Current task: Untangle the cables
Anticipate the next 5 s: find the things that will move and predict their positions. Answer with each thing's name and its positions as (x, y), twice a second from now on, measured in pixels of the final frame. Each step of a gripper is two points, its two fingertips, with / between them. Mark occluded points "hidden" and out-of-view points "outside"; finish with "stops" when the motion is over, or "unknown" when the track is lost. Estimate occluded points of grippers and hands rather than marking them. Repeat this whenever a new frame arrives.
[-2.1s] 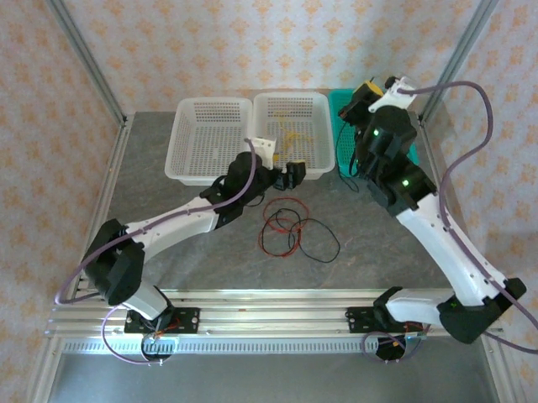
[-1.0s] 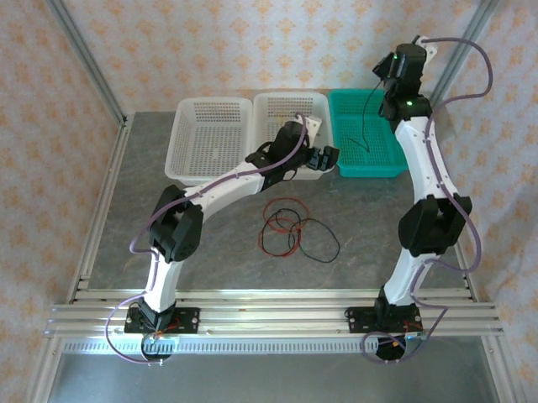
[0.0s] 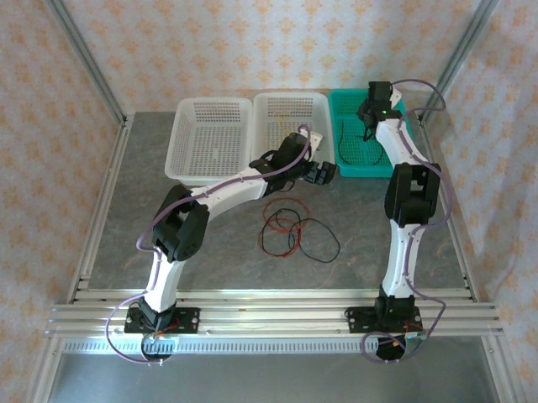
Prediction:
black cable: (314, 240) (314, 240) (314, 240) (314, 240) (314, 240) (314, 240) (318, 226) (324, 208) (329, 190) (334, 179) (342, 160)
robot's left gripper: (307, 157)/(331, 168) (291, 164)/(316, 175) (269, 196)/(293, 203) (280, 221)/(303, 230) (290, 235)/(312, 246) (291, 235)/(313, 246) (290, 234)/(312, 245) (279, 223)/(305, 231) (280, 223)/(306, 231) (281, 209)/(308, 217) (286, 183)/(315, 188)
robot's right gripper: (367, 110)/(375, 116) (354, 113)/(362, 118) (318, 172)/(327, 174) (335, 220)/(343, 223) (334, 236)/(345, 241) (336, 244)/(344, 247) (339, 244)/(339, 244) (343, 222)/(343, 222) (351, 198)/(351, 198) (360, 189)/(360, 189) (364, 168)/(364, 168)

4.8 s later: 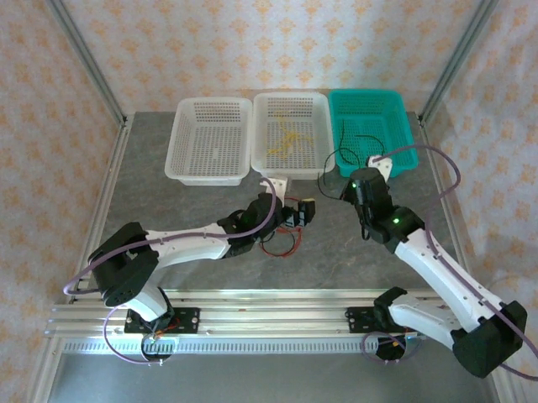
black cable: (338, 172) (351, 147) (362, 134) (366, 131) (364, 138) (361, 145) stops
robot's left gripper: (283, 194)/(311, 200) (295, 164)/(324, 169) (323, 156)/(351, 162) (330, 144)/(357, 150) (329, 149)/(356, 154) (307, 149)/(335, 156) (274, 187)/(300, 193) (260, 217)/(284, 218) (254, 221)/(276, 219) (250, 221)/(271, 218) (250, 221)/(271, 218)
robot's right gripper: (360, 179)/(360, 179) (371, 155)/(371, 155) (385, 135)/(385, 135) (383, 129)/(383, 129) (376, 127)/(387, 136) (373, 133)/(390, 144) (344, 173)/(354, 177) (318, 205)/(326, 207) (309, 213)/(318, 215) (305, 210)/(313, 212) (305, 209)/(312, 211)

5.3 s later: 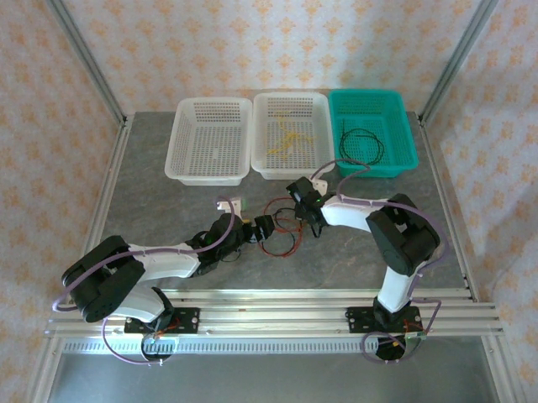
black cable: (281, 229) (281, 229) (286, 224) (288, 223) (287, 221) (287, 221) (287, 219) (282, 211) (277, 212) stops
red cable: (286, 216) (291, 210) (305, 189) (306, 179) (304, 181) (303, 181) (299, 177) (287, 161) (280, 160) stops
robot's left gripper: (250, 221)/(271, 218) (249, 210)/(272, 209) (246, 189)/(270, 191) (260, 164)/(282, 174) (276, 159)/(293, 172) (289, 163)/(293, 167) (287, 164)/(287, 164) (270, 151)/(270, 151) (265, 151)/(265, 151) stops
robot's right gripper: (307, 210)/(311, 211) (316, 204)/(316, 204) (324, 181)/(324, 181) (326, 160)/(326, 160) (318, 166)/(318, 166) (317, 166)/(317, 166) (318, 164)/(330, 160) (345, 165)/(363, 169) (303, 191)/(319, 191) (284, 198)/(299, 195) (278, 195)/(289, 193)

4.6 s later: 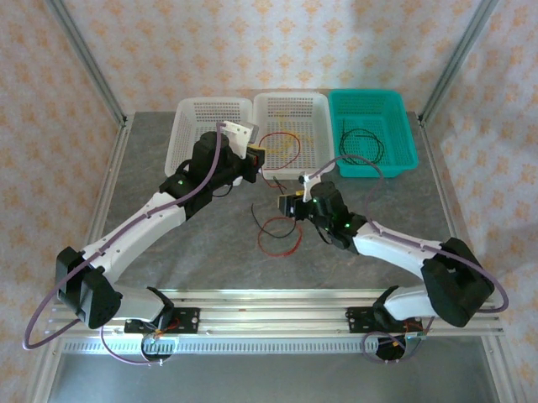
red cable: (279, 159) (278, 162) (262, 162) (232, 154) (216, 141) (208, 128) (216, 139) (217, 144) stops
robot's left gripper: (264, 150)/(264, 150) (264, 151)/(264, 151) (252, 157)/(252, 157) (219, 155)/(219, 155) (203, 141)/(203, 141) (194, 129)/(194, 129) (202, 133)/(206, 131) (191, 137)/(207, 130) (217, 176)/(234, 175) (239, 211)/(255, 212) (247, 218)/(263, 220)
robot's right gripper: (282, 197)/(297, 194) (279, 195)/(288, 194) (294, 191)/(294, 191) (308, 200)/(315, 201) (296, 174)/(314, 175) (275, 159)/(292, 160) (285, 177)/(301, 179) (300, 189)/(313, 190) (296, 205)/(309, 206) (291, 208)/(304, 208) (293, 210)/(301, 210)

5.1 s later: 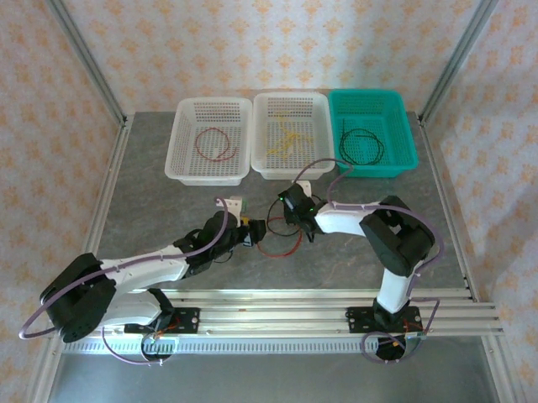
black cable: (285, 215) (288, 213) (305, 201) (317, 193) (333, 176) (349, 155) (357, 147) (360, 141) (362, 143) (364, 147) (364, 147)
robot's left gripper: (248, 219)/(264, 221) (251, 218)/(267, 220) (259, 218)/(279, 221) (262, 213)/(282, 217) (269, 189)/(290, 194) (291, 160)/(312, 165) (302, 137)/(324, 141) (309, 145)/(330, 148) (310, 146)/(330, 150) (298, 156)/(318, 162) (266, 183)/(286, 189)
robot's right gripper: (294, 210)/(299, 210) (303, 210)/(303, 210) (306, 195)/(306, 195) (322, 182)/(322, 182) (345, 158)/(345, 158) (364, 134)/(364, 134) (382, 119)/(382, 119) (375, 109)/(375, 109) (364, 110)/(372, 115) (359, 117)/(369, 123) (322, 143)/(333, 147)

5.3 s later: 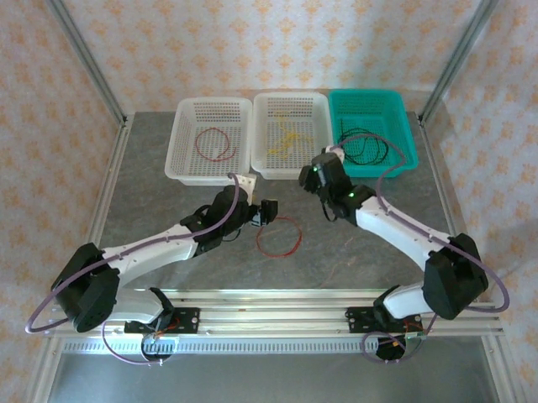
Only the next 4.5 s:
red cable: (279, 238) (279, 238) (279, 238) (279, 237) (278, 235) (282, 232) (287, 229) stops
robot's left gripper: (254, 197)/(275, 202) (240, 219)/(260, 222) (239, 230)/(259, 232) (240, 231)/(260, 234) (242, 231)/(261, 233) (241, 225)/(258, 224) (263, 215)/(278, 222) (282, 229)/(294, 237) (292, 229)/(294, 230) (292, 224)/(292, 224)
robot's right gripper: (306, 172)/(318, 175) (291, 215)/(303, 216) (298, 228)/(306, 228) (297, 231)/(303, 231) (298, 228)/(299, 228) (301, 218)/(301, 218) (305, 201)/(305, 201) (301, 205)/(301, 205) (300, 206)/(300, 206) (301, 197)/(314, 200)

